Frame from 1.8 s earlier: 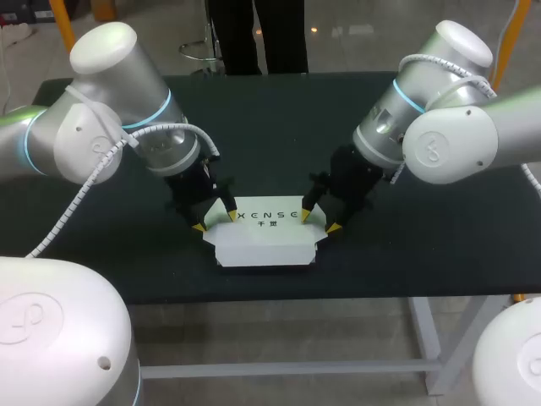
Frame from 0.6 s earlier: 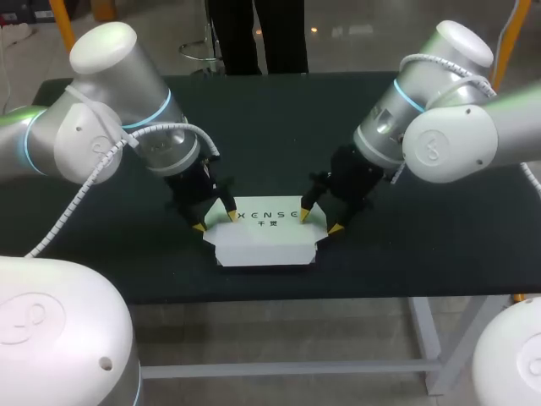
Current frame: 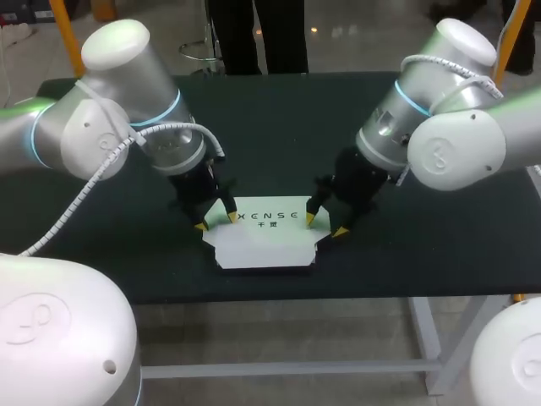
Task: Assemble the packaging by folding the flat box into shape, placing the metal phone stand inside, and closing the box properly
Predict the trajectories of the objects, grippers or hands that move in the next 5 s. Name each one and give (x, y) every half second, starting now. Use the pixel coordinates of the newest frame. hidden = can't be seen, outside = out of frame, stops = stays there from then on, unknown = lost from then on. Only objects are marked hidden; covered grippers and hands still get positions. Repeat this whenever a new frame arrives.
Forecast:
robot's left gripper: (216, 220) (218, 220) (218, 220) (219, 221) (218, 223) (214, 226) (215, 229) stops
robot's right gripper: (325, 226) (334, 222) (324, 225) (321, 227) (320, 225) (319, 225) (318, 226) (316, 227) stops

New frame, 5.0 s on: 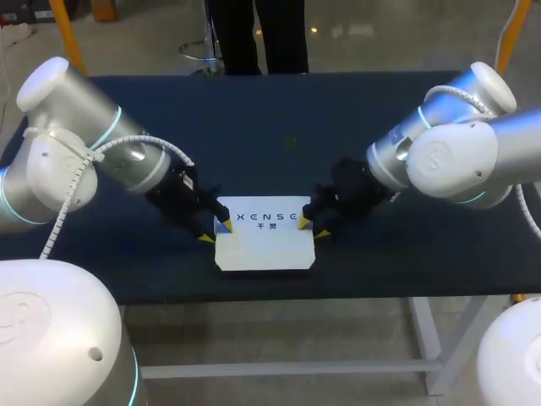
white cardboard box: (265, 233) (265, 231) (265, 229) (265, 228) (265, 227) (265, 226) stops
robot's left gripper: (218, 230) (219, 228) (220, 226) (221, 224) (220, 221) (219, 218) (220, 216) (221, 212) (222, 208) stops
robot's right gripper: (312, 229) (313, 226) (314, 223) (313, 221) (313, 218) (313, 217) (313, 215) (313, 212) (312, 210) (311, 206) (311, 203)

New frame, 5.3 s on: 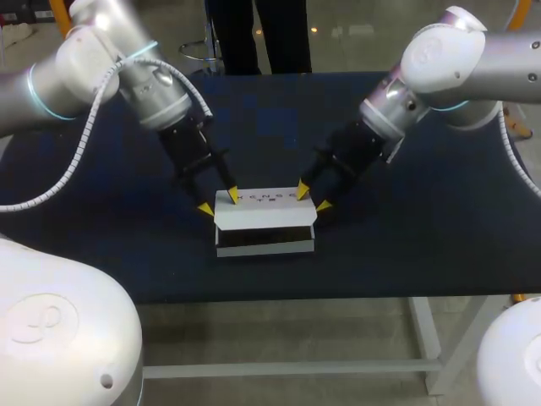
robot's left gripper: (221, 204) (222, 199) (221, 197) (221, 194) (222, 192) (222, 188) (221, 186) (221, 185) (221, 183) (221, 180) (221, 177)
robot's right gripper: (311, 202) (312, 199) (311, 197) (310, 194) (310, 191) (310, 189) (309, 188) (309, 186) (308, 184) (307, 182) (305, 181)

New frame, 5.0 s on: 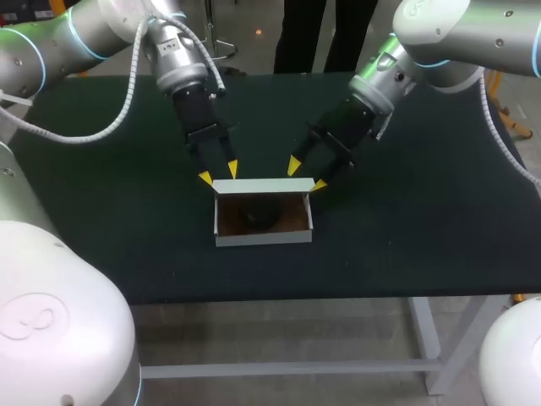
robot's left gripper: (221, 177) (221, 175) (221, 176) (221, 177) (220, 179) (218, 179) (219, 183) (219, 184) (219, 184) (219, 186) (219, 190)

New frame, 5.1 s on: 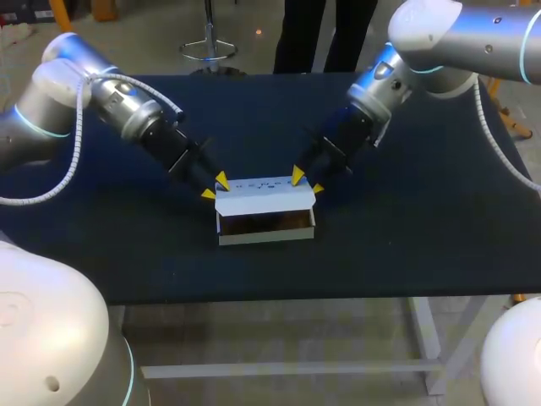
robot's left gripper: (219, 191) (219, 195) (220, 199) (218, 200) (209, 196) (202, 186) (208, 176) (215, 181) (213, 193) (213, 196) (215, 205)

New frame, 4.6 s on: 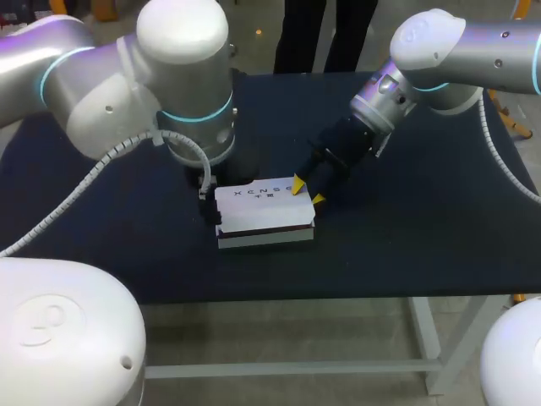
robot's left gripper: (213, 197) (216, 204) (231, 208) (235, 209) (239, 210) (242, 208) (245, 209) (247, 211) (249, 212) stops

